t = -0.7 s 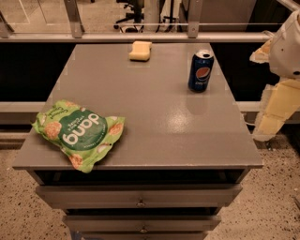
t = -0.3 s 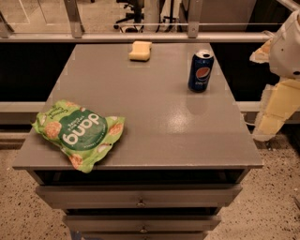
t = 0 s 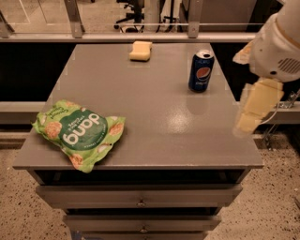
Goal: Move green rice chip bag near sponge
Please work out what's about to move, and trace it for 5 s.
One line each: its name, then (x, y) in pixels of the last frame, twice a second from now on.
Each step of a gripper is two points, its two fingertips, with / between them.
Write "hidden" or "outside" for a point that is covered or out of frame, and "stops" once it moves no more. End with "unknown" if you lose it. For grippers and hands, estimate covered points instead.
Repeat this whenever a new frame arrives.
green rice chip bag: (79, 133) (79, 133) (79, 133) (79, 133) (79, 133) (79, 133) (77, 134) (74, 135) (80, 128) (97, 107) (107, 93)
robot gripper with yellow fingers: (240, 134)/(235, 59) (178, 127)/(187, 62) (143, 128)/(158, 69) (121, 133)/(139, 78) (98, 138)/(120, 87) (77, 142)/(100, 97) (69, 139)/(88, 105) (68, 134)/(80, 113) (75, 123)/(82, 110) (92, 100)/(96, 91) (101, 87)/(105, 78)

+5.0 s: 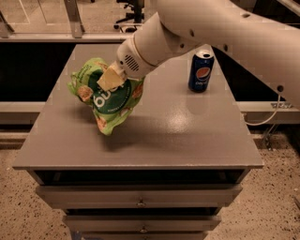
green rice chip bag: (107, 93) (105, 80) (120, 62) (143, 42) (161, 36) (171, 38) (170, 43) (167, 47) (165, 52) stops
robot gripper with yellow fingers: (101, 87)/(105, 78) (99, 74)/(103, 66) (114, 57)/(118, 49) (137, 37)/(140, 30) (155, 32)/(158, 24) (165, 34)/(167, 27) (164, 37)/(166, 30) (156, 41)/(162, 32) (148, 45)/(157, 34) (140, 46)/(162, 26) (148, 45)/(171, 26)

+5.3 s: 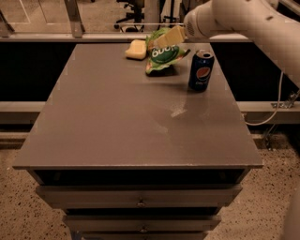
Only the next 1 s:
robot gripper with yellow fingers: (155, 45)/(178, 27) (158, 42)/(182, 26) (168, 37)/(191, 22)

